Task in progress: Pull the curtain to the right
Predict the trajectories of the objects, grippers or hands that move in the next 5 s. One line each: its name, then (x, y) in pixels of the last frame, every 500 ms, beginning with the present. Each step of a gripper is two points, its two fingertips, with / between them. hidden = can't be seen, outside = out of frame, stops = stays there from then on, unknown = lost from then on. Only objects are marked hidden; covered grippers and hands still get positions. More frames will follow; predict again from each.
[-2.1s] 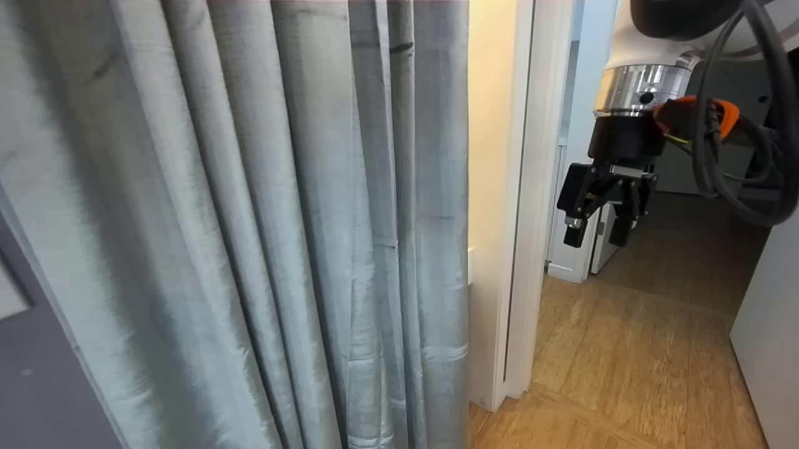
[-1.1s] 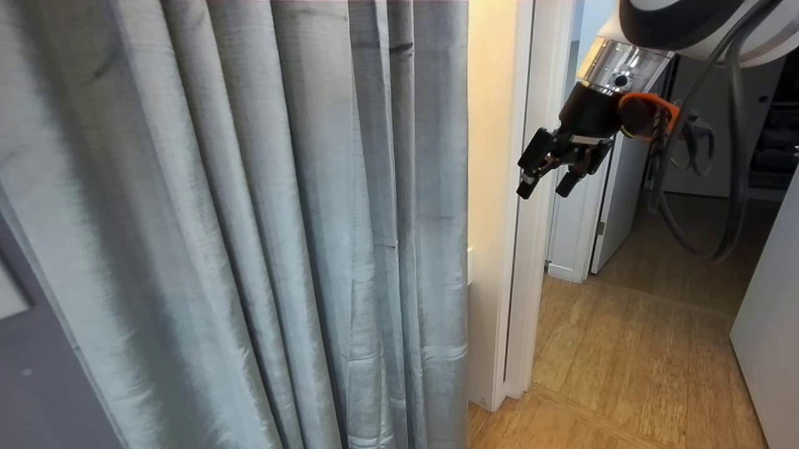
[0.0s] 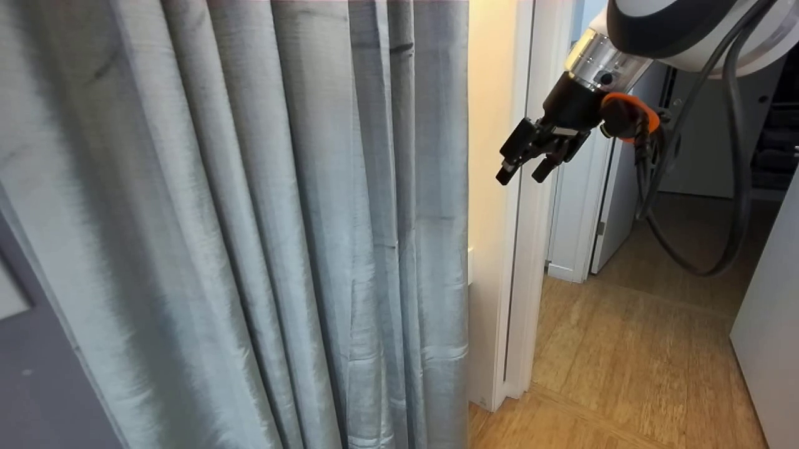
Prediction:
grey curtain: (252, 217) (252, 217) (252, 217) (252, 217) (252, 217) (256, 217) (269, 218) (281, 218) (284, 217) (288, 217) (295, 216)
gripper: (535, 179)/(502, 181) (518, 169)/(490, 172) (499, 160)/(474, 162) (482, 161)/(456, 166) (465, 164)/(454, 167) (458, 159)/(458, 159) (492, 147)/(492, 147) (521, 134)/(521, 134) (533, 131)/(532, 131) (532, 131)/(532, 131) (557, 118)/(557, 118)

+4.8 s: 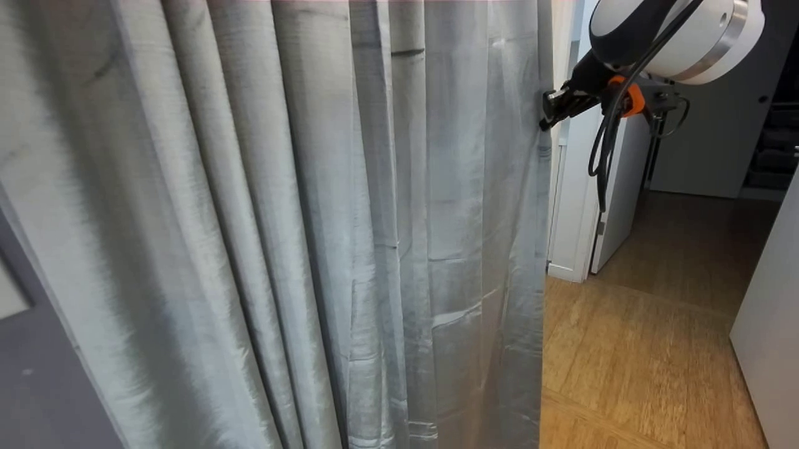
grey curtain: (291, 217) (301, 215) (307, 215) (312, 215) (317, 215) (314, 214) (312, 213) (314, 213) (314, 214) (304, 217) (291, 216)
gripper: (543, 127)/(543, 127) (573, 106)/(573, 106) (586, 97)/(586, 97) (598, 98)/(598, 98) (601, 101)/(600, 101) (598, 104)/(598, 104) (603, 105)/(602, 105) (609, 106)/(609, 106) (609, 109)/(609, 108) (634, 160)/(620, 149) (650, 161)/(615, 148)

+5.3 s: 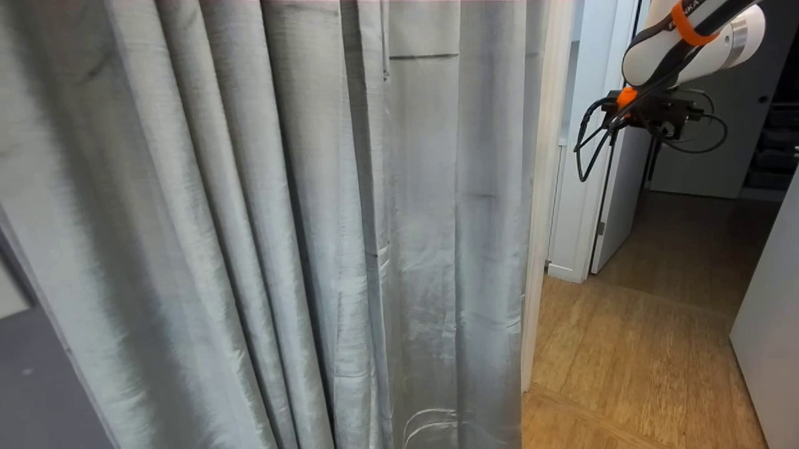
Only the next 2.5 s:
gripper: (654, 152)/(614, 143) (666, 132)/(621, 132) (663, 115)/(618, 118) (662, 115)/(620, 120) (659, 102)/(623, 109) (657, 91)/(624, 99)

